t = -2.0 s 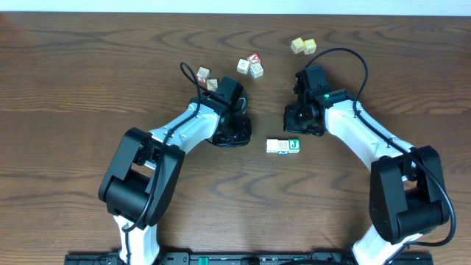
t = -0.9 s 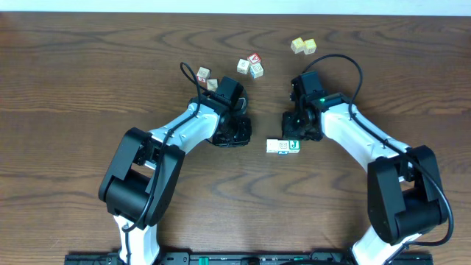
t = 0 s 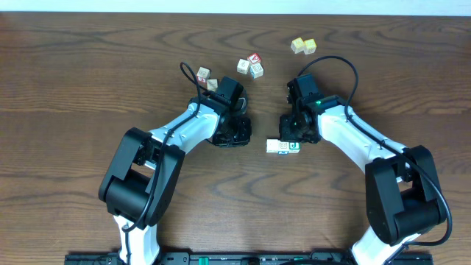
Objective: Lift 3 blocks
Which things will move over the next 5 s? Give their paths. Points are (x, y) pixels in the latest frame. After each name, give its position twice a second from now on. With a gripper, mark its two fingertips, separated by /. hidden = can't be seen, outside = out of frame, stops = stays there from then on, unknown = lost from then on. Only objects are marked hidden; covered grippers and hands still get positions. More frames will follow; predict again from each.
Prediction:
robot's left gripper: (245, 142)/(246, 142) (245, 142)/(246, 142) (245, 142)/(246, 142) (245, 141)/(246, 141) (238, 135)/(239, 135) (248, 139)/(249, 139) (250, 140)/(252, 140) (252, 142)/(253, 142) (255, 144)/(256, 144) stops
robot's right gripper: (289, 135)/(289, 135) (289, 136)/(289, 136) (289, 137)/(289, 137) (301, 127)/(301, 127) (343, 126)/(343, 126) (312, 140)/(312, 140) (305, 144)/(305, 144) (302, 145)/(302, 145) stops

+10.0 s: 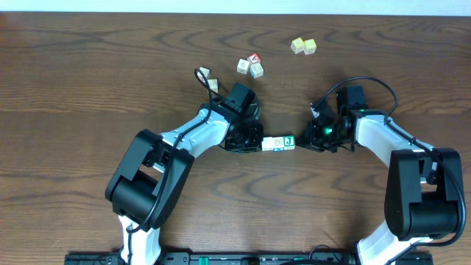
white picture block: (267, 144) (267, 141) (266, 140) (267, 137) (266, 138) (264, 135) (265, 134) (265, 133) stops
block with blue X: (278, 144) (278, 141) (277, 139) (278, 137) (277, 138) (277, 135) (277, 135) (278, 133) (278, 132) stops
block with green J: (289, 143) (288, 141) (288, 138) (289, 135) (289, 135) (288, 135) (288, 134) (289, 133) (289, 132) stops
robot's left gripper: (261, 148)/(262, 148) (260, 144)/(261, 144) (259, 145)/(260, 145) (260, 140)/(261, 140) (259, 141)/(260, 141) (257, 138)/(258, 138) (258, 136)/(259, 136) (257, 136)/(258, 136) (258, 132)/(259, 132) stops
robot's right gripper: (295, 142)/(295, 142) (294, 141)/(294, 141) (294, 136)/(294, 136) (294, 135)/(294, 135) (295, 132)/(295, 132) (293, 133)/(293, 133) (293, 132)/(293, 132) (295, 129)/(295, 129) stops

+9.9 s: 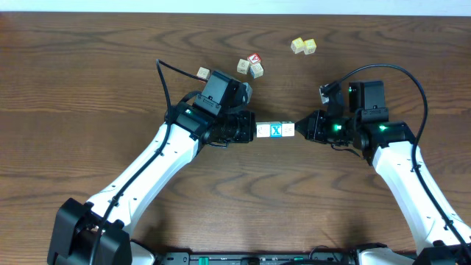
white picture block: (263, 130) (263, 130) (263, 130) (263, 130) (263, 130) (263, 130) (262, 129) (260, 131) (260, 132) (258, 139) (257, 143)
block with blue X: (276, 130) (276, 130) (276, 130) (276, 130) (276, 130) (276, 130) (274, 130) (272, 130) (272, 133) (269, 138) (268, 142)
block with green J: (288, 129) (288, 129) (288, 129) (288, 129) (288, 129) (288, 129) (287, 129) (285, 129) (283, 134) (280, 138) (279, 142)
robot's left gripper: (255, 131)/(256, 131) (255, 131)/(256, 131) (255, 131)/(256, 131) (255, 131)/(256, 131) (255, 131)/(256, 131) (256, 130)/(256, 130) (254, 129)/(255, 129) (253, 131)/(254, 131) (253, 131)/(254, 131) (251, 140)/(252, 139) (252, 142)/(253, 142)
robot's right gripper: (294, 126)/(294, 126) (294, 126)/(294, 126) (294, 126)/(294, 126) (294, 126)/(294, 126) (294, 126)/(294, 126) (294, 126)/(294, 126) (292, 126)/(292, 126) (291, 127)/(291, 127) (288, 132)/(288, 132) (286, 134)/(286, 134) (284, 145)/(284, 145)

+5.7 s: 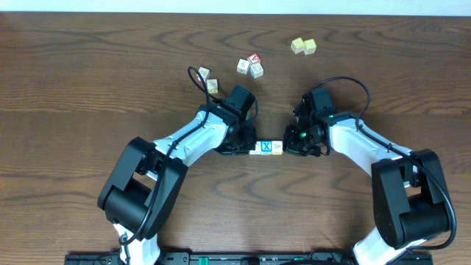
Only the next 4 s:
robot's left gripper: (246, 149)/(247, 149) (223, 144)/(224, 144) (171, 127)/(199, 121) stops
robot's right gripper: (284, 148)/(284, 148) (307, 138)/(307, 138) (319, 151)/(350, 155) (323, 174)/(364, 183) (323, 177)/(365, 187) (332, 144)/(371, 150) (340, 144)/(380, 142) (339, 148)/(377, 145) (340, 150)/(378, 150)

